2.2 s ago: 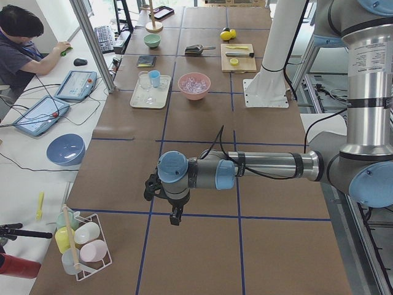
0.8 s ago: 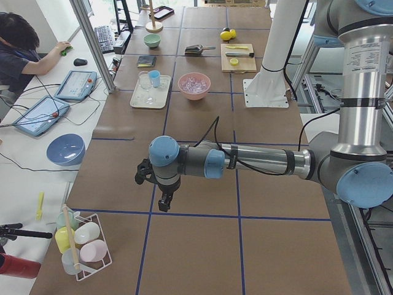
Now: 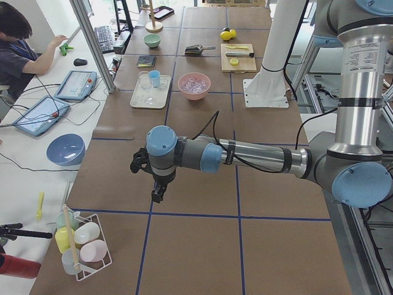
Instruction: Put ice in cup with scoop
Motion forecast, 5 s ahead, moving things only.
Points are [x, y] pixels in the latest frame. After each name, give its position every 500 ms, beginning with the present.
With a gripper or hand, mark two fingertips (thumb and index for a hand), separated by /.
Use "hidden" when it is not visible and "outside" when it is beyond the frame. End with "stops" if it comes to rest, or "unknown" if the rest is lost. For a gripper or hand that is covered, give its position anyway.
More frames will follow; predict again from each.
hand on the right: [63, 41]/[68, 38] [45, 34]/[50, 31] [27, 26]/[32, 24] [9, 19]/[14, 16] [15, 35]/[20, 34] [22, 52]/[27, 52] [23, 61]/[29, 63] [17, 61]/[23, 63] [12, 62]/[18, 63] [10, 62]/[15, 62] outside
hand on the left: outside outside outside outside outside outside [18, 68]/[22, 71] [13, 68]/[17, 70] [9, 67]/[13, 70] [7, 68]/[10, 70] [4, 69]/[8, 72]
robot's left gripper: [160, 198]/[170, 178] [149, 186]/[163, 169] [152, 169]/[167, 156] [164, 142]/[181, 136] [171, 125]/[187, 121] [182, 113]/[197, 112] [185, 104]/[199, 104] stops
robot's right gripper: [205, 1]/outside [205, 1]/outside [203, 4]/outside [202, 6]/[200, 1] [201, 8]/[199, 4] [201, 13]/[198, 8] [199, 19]/[198, 14] [202, 31]/[202, 26] [209, 43]/[208, 37] [213, 48]/[212, 43] [214, 51]/[214, 46]

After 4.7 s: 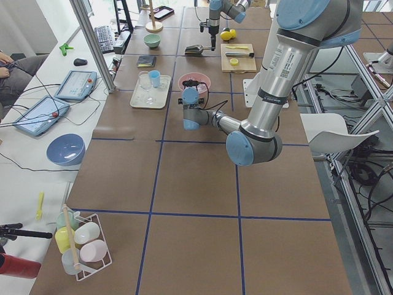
metal scoop: [196, 50] [196, 50] [196, 50] [196, 49] [195, 47] [196, 49] [198, 52] [199, 55] [200, 58] [202, 61] [203, 63]
robot's right gripper: [214, 50]/[213, 44] [215, 51]/[215, 47] [216, 51]/[215, 49] [215, 48]/[215, 46] [214, 43]/[212, 41] [210, 44]/[208, 43] [212, 42]/[209, 40] [217, 41]/[214, 39] stops

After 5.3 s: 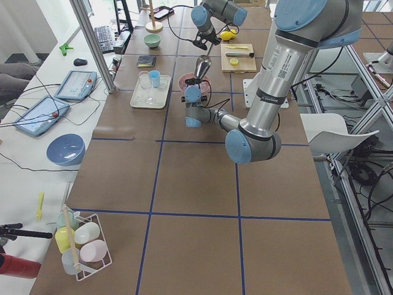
metal scoop: [203, 65] [204, 69] [203, 73] [201, 76] [200, 77] [199, 78] [199, 76] [199, 74] [198, 72] [197, 69] [194, 66]
robot's right gripper: [217, 43]/[214, 42] [218, 47]/[215, 46] [216, 54]/[213, 53] [213, 60]/[210, 59] [211, 65]/[208, 64] [211, 65]/[208, 64] [211, 66]/[208, 65] [212, 64]/[210, 63] [214, 61]/[211, 60] [214, 58]/[212, 57] [214, 54]/[212, 53]

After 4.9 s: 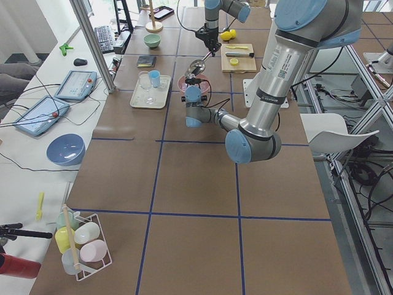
metal scoop: [197, 66] [187, 64] [177, 61] [167, 59] [164, 54] [165, 52] [166, 51] [169, 48] [175, 43] [182, 43] [190, 43]
robot's right gripper: [214, 55]/[212, 54] [212, 53]/[210, 52] [202, 51]/[201, 49] [189, 50]/[188, 49] [186, 41]/[184, 39] [186, 37]/[184, 35] [186, 36]/[184, 34] [188, 36]/[186, 34] [195, 32]/[193, 31] [201, 31]/[201, 29] [207, 35]/[207, 33]

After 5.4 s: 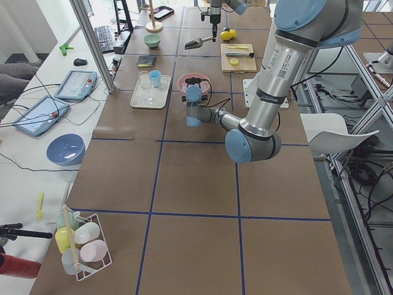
metal scoop: [196, 43] [198, 46] [200, 49] stops
robot's left gripper: [188, 100]/[202, 99] [188, 100]/[202, 99] [188, 100]/[202, 99] [188, 100]/[202, 99] [188, 100]/[202, 99] [188, 100]/[202, 99] [187, 101]/[201, 101] [178, 106]/[193, 105] [163, 122]/[178, 120] [145, 156]/[162, 150] [133, 192]/[148, 176]
robot's right gripper: [215, 41]/[215, 40] [218, 47]/[219, 46] [219, 49]/[219, 48] [220, 51]/[220, 50] [220, 53]/[220, 47] [218, 49]/[217, 42] [209, 33]/[207, 27] [208, 15]/[204, 9] [212, 3]/outside stops

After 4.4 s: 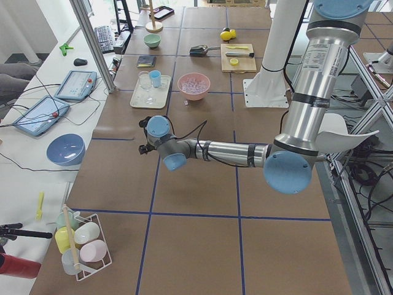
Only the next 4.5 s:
robot's left gripper: [147, 151]/[164, 146] [134, 189]/[149, 174] [135, 206]/[146, 186] [150, 210]/[159, 189] [161, 216]/[168, 194] [162, 219]/[170, 197] [164, 220]/[171, 198] stops

